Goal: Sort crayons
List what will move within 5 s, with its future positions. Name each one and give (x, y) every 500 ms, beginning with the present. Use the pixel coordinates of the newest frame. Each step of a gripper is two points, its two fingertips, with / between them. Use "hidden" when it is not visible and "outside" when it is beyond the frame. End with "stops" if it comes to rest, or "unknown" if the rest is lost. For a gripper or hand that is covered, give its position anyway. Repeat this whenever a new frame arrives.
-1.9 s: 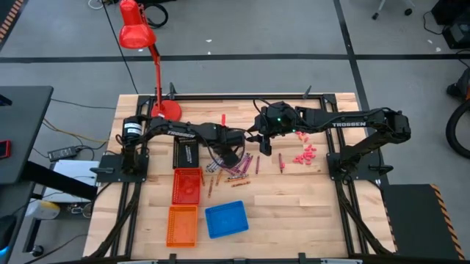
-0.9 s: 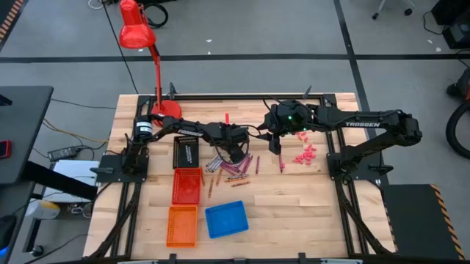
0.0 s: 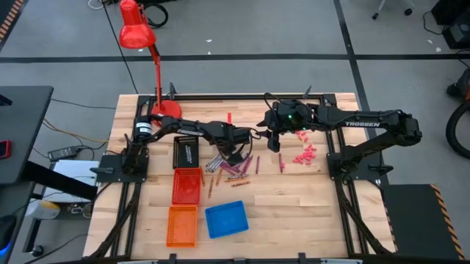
robot's left gripper: (228, 148)/(228, 149) (223, 146)/(223, 146) (212, 161)/(213, 162) (193, 188)/(194, 188) (190, 187)/(191, 188) (188, 188)/(189, 188) (187, 188)/(191, 189) (193, 187)/(197, 188) (210, 165)/(215, 167) (213, 157)/(216, 159) (221, 145)/(223, 149)
robot's right gripper: (256, 133)/(257, 127) (261, 128)/(263, 121) (265, 115)/(268, 108) (262, 117)/(264, 110) (259, 117)/(262, 110) (259, 118)/(261, 111) (259, 118)/(261, 111) (258, 117)/(260, 110) (258, 117)/(261, 110) (259, 119)/(261, 112) (251, 122)/(254, 116)

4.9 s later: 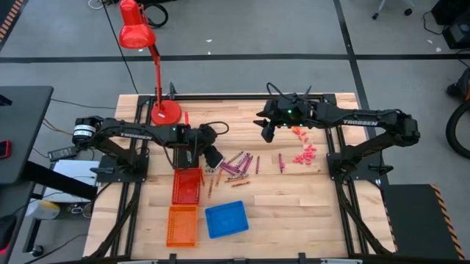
robot's left gripper: (216, 148)/(219, 152) (232, 146)/(234, 151) (237, 150)/(239, 154) (238, 153)/(240, 157) (234, 157)/(235, 162) (232, 159)/(233, 160) (232, 156)/(232, 157) (224, 154)/(225, 155) (200, 176)/(201, 176) (184, 186)/(185, 186) (184, 187)/(186, 188)

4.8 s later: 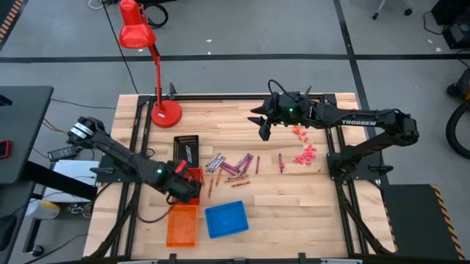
robot's left gripper: (185, 186)/(186, 186) (187, 190)/(193, 191) (201, 184)/(206, 187) (211, 160)/(216, 163) (221, 150)/(225, 153) (223, 152)/(226, 155) (216, 150)/(220, 153) (213, 153)/(216, 157) (212, 155)/(215, 158) (213, 159)/(215, 163) (212, 161)/(214, 164)
robot's right gripper: (248, 118)/(251, 111) (248, 116)/(250, 110) (247, 120)/(249, 114) (246, 125)/(248, 119) (248, 131)/(249, 125) (256, 138)/(257, 132) (256, 139)/(257, 132) (253, 140)/(254, 133) (250, 137)/(251, 130) stops

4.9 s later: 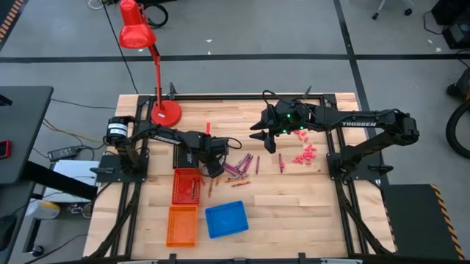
robot's left gripper: (212, 161)/(214, 164) (213, 159)/(215, 162) (218, 156)/(219, 159) (218, 154)/(220, 156) (212, 155)/(215, 159) (213, 155)/(216, 160) (213, 155)/(215, 158) (214, 156)/(214, 157) (215, 153)/(216, 154) (209, 147)/(210, 147) (189, 148)/(190, 149)

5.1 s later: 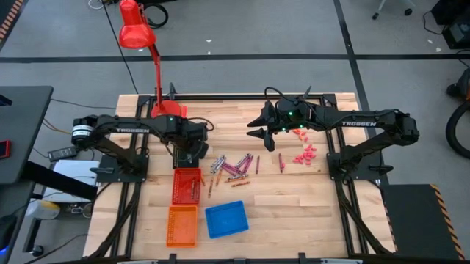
robot's left gripper: (188, 149)/(190, 150) (186, 153)/(189, 154) (208, 150)/(213, 152) (215, 158)/(219, 161) (215, 155)/(219, 159) (215, 154)/(217, 160) (216, 154)/(218, 159) (220, 154)/(222, 160) (218, 156)/(220, 161) stops

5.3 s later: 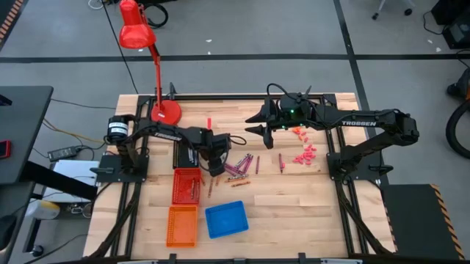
robot's left gripper: (216, 158)/(218, 163) (213, 158)/(215, 163) (213, 159)/(213, 161) (216, 156)/(216, 157) (218, 148)/(218, 149) (195, 146)/(196, 147) (183, 152)/(185, 153) (188, 154)/(191, 155) (199, 144)/(205, 146) (213, 150)/(218, 153) (218, 160)/(222, 165)
robot's right gripper: (245, 129)/(246, 122) (245, 129)/(246, 122) (244, 128)/(245, 121) (244, 128)/(245, 121) (245, 122)/(246, 116) (245, 121)/(246, 114) (245, 120)/(246, 113) (245, 120)/(246, 113) (245, 119)/(246, 113) (245, 118)/(246, 112) (246, 126)/(246, 119)

